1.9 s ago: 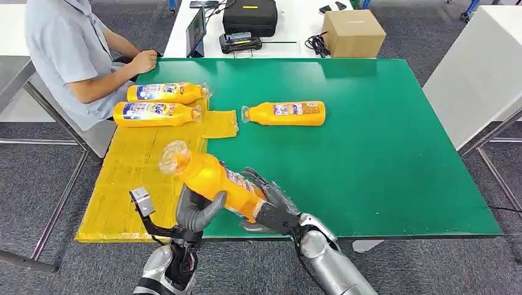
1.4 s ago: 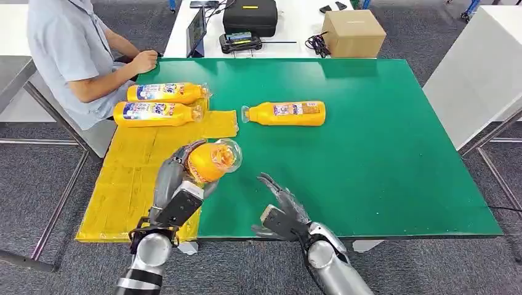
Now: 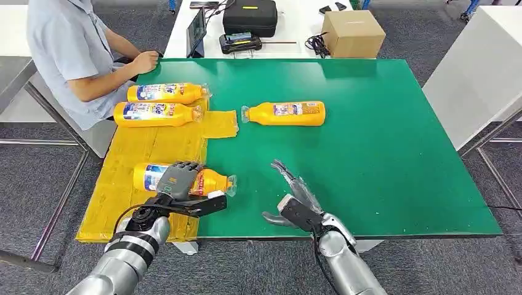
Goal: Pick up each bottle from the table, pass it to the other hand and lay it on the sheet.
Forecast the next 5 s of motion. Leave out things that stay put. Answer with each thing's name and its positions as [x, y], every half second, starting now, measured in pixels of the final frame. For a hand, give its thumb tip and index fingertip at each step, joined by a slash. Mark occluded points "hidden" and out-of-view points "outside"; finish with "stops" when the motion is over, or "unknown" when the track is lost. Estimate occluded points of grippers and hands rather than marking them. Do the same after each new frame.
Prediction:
orange detergent bottle: [184, 180] [183, 169] [183, 171] [183, 170] [183, 170] [183, 170] [183, 170] [179, 166] [159, 149] [154, 138] [153, 136]
orange detergent bottle: [285, 113] [285, 113] [285, 113] [291, 115] [297, 116] [306, 165] [308, 174] stops
left robot hand: [193, 192]/[201, 165] [196, 183]/[200, 154] [197, 185]/[203, 154] [217, 194]/[222, 154] [236, 203]/[240, 153] [249, 217]/[248, 162] [251, 217]/[248, 163] [254, 216]/[252, 161] [250, 214]/[242, 157] [244, 216]/[233, 158] [243, 215]/[231, 157]
right robot hand: [263, 214]/[272, 164] [260, 212]/[269, 162] [262, 214]/[270, 164] [295, 198]/[299, 151] [329, 182]/[329, 139] [339, 180]/[335, 137] [340, 187]/[337, 146] [333, 191]/[328, 156] [329, 195]/[318, 162] [334, 194]/[326, 159] [335, 191]/[329, 160]
person's right hand: [153, 54]/[158, 56] [153, 55]/[157, 58] [153, 55]/[157, 57] [203, 78]/[210, 81] [254, 102]/[263, 105] [269, 153]/[279, 159] [269, 160]/[279, 169] [252, 146]/[256, 159] [180, 132]/[184, 145] [160, 127]/[166, 138] [140, 67]/[137, 70]

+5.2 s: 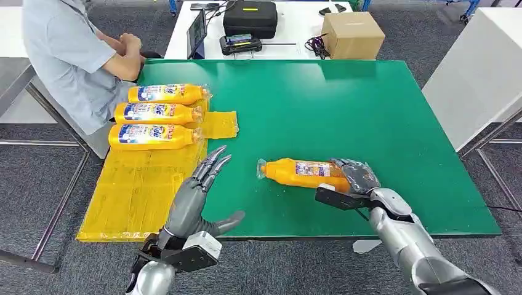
orange detergent bottle: [307, 174] [308, 174] [282, 177] [260, 167] [237, 167] [226, 172] [218, 176] [210, 181] [210, 183] [206, 177] [190, 166]
left robot hand: [243, 214]/[231, 156] [245, 213]/[233, 155] [228, 197]/[206, 156] [220, 196]/[202, 161] [229, 207]/[214, 169] [229, 205]/[216, 166] [227, 199]/[215, 160] [224, 193]/[215, 154] [226, 194]/[214, 156] [221, 191]/[208, 153] [201, 183]/[193, 146]
right robot hand: [335, 190]/[329, 161] [337, 190]/[331, 161] [308, 201]/[306, 168] [284, 197]/[286, 160] [262, 198]/[263, 158] [251, 203]/[252, 162] [243, 208]/[244, 167] [235, 213]/[236, 172] [233, 218]/[230, 172] [244, 222]/[243, 174] [269, 224]/[279, 175]
person's right hand: [130, 37]/[123, 37] [146, 48]/[139, 49] [145, 47]/[137, 48] [144, 45]/[138, 46] [150, 46]/[154, 52] [151, 46]/[157, 54] stops

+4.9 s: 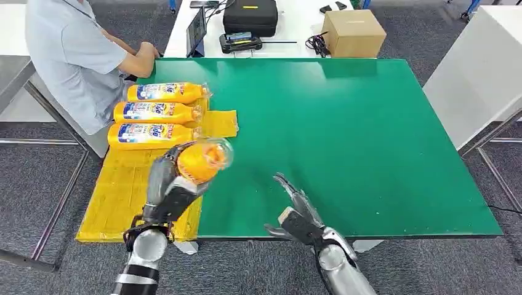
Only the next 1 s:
orange detergent bottle: [196, 163] [165, 179] [169, 177]
left robot hand: [207, 181]/[195, 143] [178, 192]/[184, 161] [183, 187]/[192, 156]
right robot hand: [265, 227]/[274, 177] [283, 215]/[297, 168] [287, 212]/[303, 166]

